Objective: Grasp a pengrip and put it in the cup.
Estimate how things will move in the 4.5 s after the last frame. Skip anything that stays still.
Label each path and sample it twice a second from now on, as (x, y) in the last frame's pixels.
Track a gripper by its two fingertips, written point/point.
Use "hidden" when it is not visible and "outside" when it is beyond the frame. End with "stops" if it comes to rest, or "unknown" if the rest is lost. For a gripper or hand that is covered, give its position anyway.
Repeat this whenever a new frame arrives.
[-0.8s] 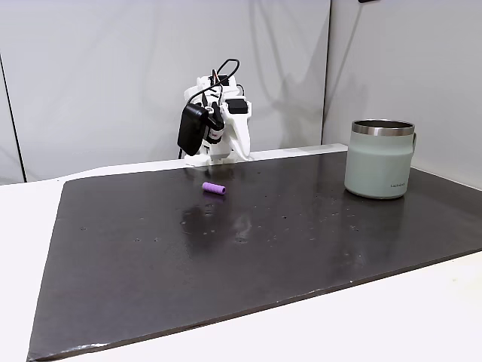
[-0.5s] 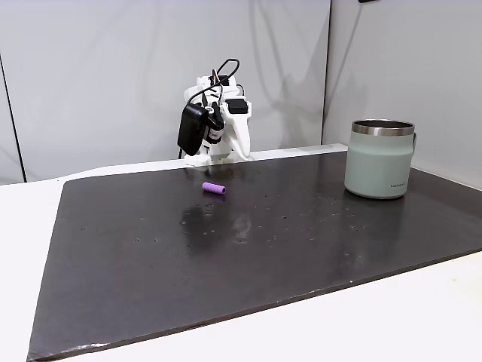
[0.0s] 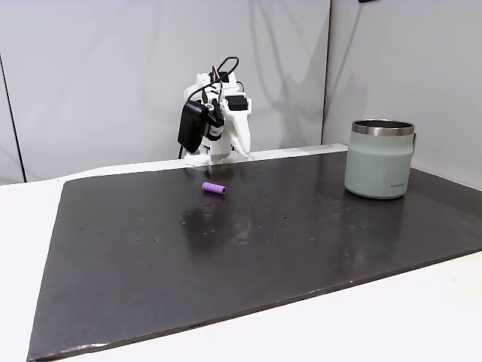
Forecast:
purple pen grip: (214, 189) (214, 189) (214, 189) (214, 189) (217, 187) (220, 185) (253, 149) (294, 105) (344, 91) (383, 81)
white robot gripper: (248, 154)/(246, 157) (249, 155)/(247, 156) (239, 160)/(240, 160) (222, 168)/(228, 168) (216, 177)/(221, 174) (213, 186)/(216, 181) (246, 152)/(245, 149) (287, 108)/(282, 107) (340, 93)/(335, 95) (383, 81)/(377, 86)

